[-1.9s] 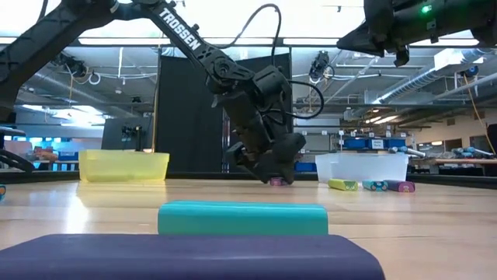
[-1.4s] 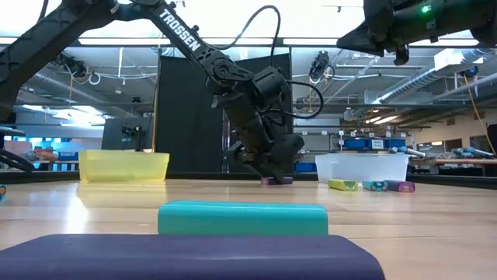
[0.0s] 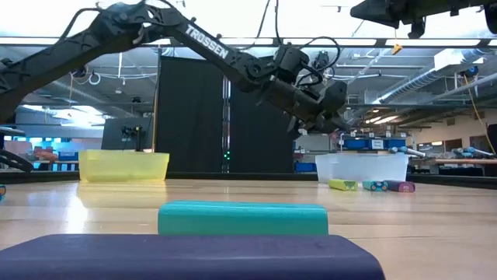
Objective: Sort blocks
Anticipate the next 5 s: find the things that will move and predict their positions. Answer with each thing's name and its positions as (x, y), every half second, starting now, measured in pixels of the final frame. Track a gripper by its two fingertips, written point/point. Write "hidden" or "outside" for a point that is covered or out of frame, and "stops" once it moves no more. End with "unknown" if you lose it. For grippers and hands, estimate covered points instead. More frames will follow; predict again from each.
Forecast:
yellow block: (343, 185) (343, 185) (343, 185) (343, 185) (343, 185) (343, 185) (343, 185) (343, 185) (343, 185) (344, 185) (326, 176)
robot's left gripper: (341, 131)/(347, 127) (337, 138)/(355, 129) (320, 103)/(331, 96) (277, 38)/(277, 38) (183, 60)/(183, 59) (167, 66)/(167, 66) (177, 54)/(177, 54) (176, 50)/(175, 50) (170, 67)/(170, 67) stops
robot's right gripper: (350, 14)/(350, 14) (350, 14)/(350, 14) (349, 8)/(349, 9) (332, 12)/(332, 12) (319, 26)/(319, 27) (307, 71)/(307, 72) (324, 130)/(331, 132) (322, 153)/(342, 154) (327, 172)/(349, 171) (326, 185)/(348, 183) (327, 197)/(341, 195)

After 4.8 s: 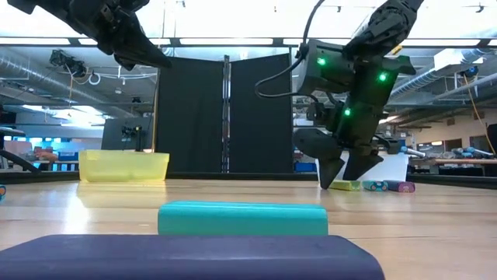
yellow block: (344, 185) (298, 162) (223, 116) (137, 107) (151, 114) (156, 120) (162, 127) (162, 129) (158, 128) hidden hidden
robot's left gripper: (171, 66)/(171, 66) (171, 55)/(171, 54) (166, 20)/(166, 19) outside outside outside stops
robot's right gripper: (325, 196)/(345, 193) (325, 193)/(335, 193) (212, 114)/(220, 119) (130, 99)/(138, 104) (146, 105)/(153, 111) (157, 102)/(161, 108) (158, 118)/(163, 123) (157, 121)/(163, 127) (150, 115)/(158, 123) (143, 101)/(152, 112) (127, 86)/(127, 86)

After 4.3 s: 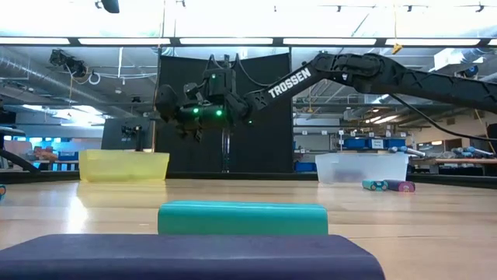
teal block: (243, 219) (243, 219) (243, 219) (243, 219) (243, 219) (243, 219) (244, 219) (248, 219) (252, 218) (256, 216) (220, 96)
robot's left gripper: outside outside outside outside (194, 32)/(194, 30) (216, 99)/(210, 87) (230, 130)/(196, 114) (244, 202)/(210, 209) (227, 229)/(205, 247) (218, 260)/(207, 275) (206, 112)/(194, 110)
robot's right gripper: (148, 113)/(158, 123) (134, 92)/(136, 94) (110, 92)/(110, 92) (133, 71)/(133, 71) (274, 63)/(275, 63) (338, 59)/(339, 59) (342, 55)/(342, 56) (345, 49)/(346, 49) (349, 49)/(349, 50) stops

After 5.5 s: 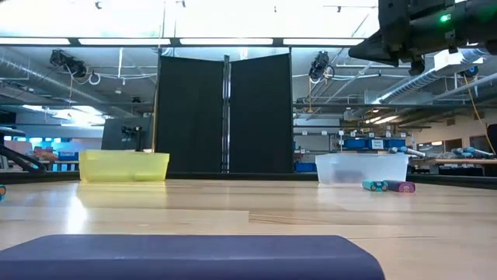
robot's left gripper: outside outside outside (77, 14)/outside (192, 48)/(185, 43) (220, 94)/(218, 94) (197, 88)/(194, 83) (138, 111)/(131, 107) (124, 83)/(118, 71) (124, 65)/(119, 49) (128, 60)/(123, 43)
robot's right gripper: (348, 54)/(349, 55) (344, 55)/(344, 56) (343, 55)/(343, 56) (312, 57)/(312, 57) (318, 106)/(319, 107) (349, 127)/(352, 127) (274, 88)/(278, 95) (176, 110)/(185, 115) (49, 116)/(69, 123) outside/(2, 133) outside

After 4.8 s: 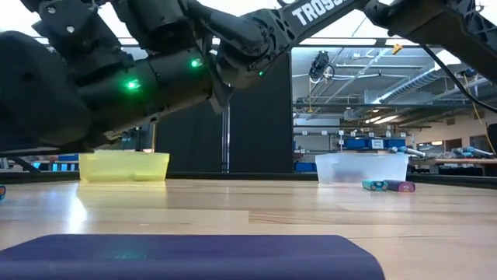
robot's left gripper: (124, 64)/(120, 49) (131, 55)/(127, 36) (133, 52)/(128, 34) (133, 52)/(128, 34) (133, 52)/(128, 35) (135, 50)/(129, 32) (136, 49)/(130, 30) (136, 49)/(130, 30) (136, 47)/(131, 29) (139, 43)/(133, 24) (140, 42)/(134, 22)
robot's right gripper: outside/(0, 147) outside/(6, 163) outside/(22, 176) outside/(15, 180) outside/(3, 170) outside outside outside outside outside outside

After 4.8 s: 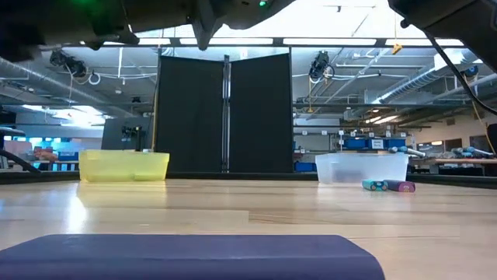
robot's left gripper: (139, 43)/(134, 23) (140, 41)/(135, 21) (141, 40)/(135, 19) (142, 38)/(136, 18) (143, 39)/(137, 19) (173, 74)/(151, 47) (178, 88)/(94, 28) (191, 156)/(31, 96) (258, 61)/outside outside (274, 69)/(279, 38)
robot's right gripper: outside outside outside outside (107, 17)/(107, 17) (297, 45)/(298, 45) (343, 42)/(344, 43) (348, 35)/(348, 35) (329, 19)/(329, 21) (289, 17)/(284, 34) (374, 48)/(371, 58)

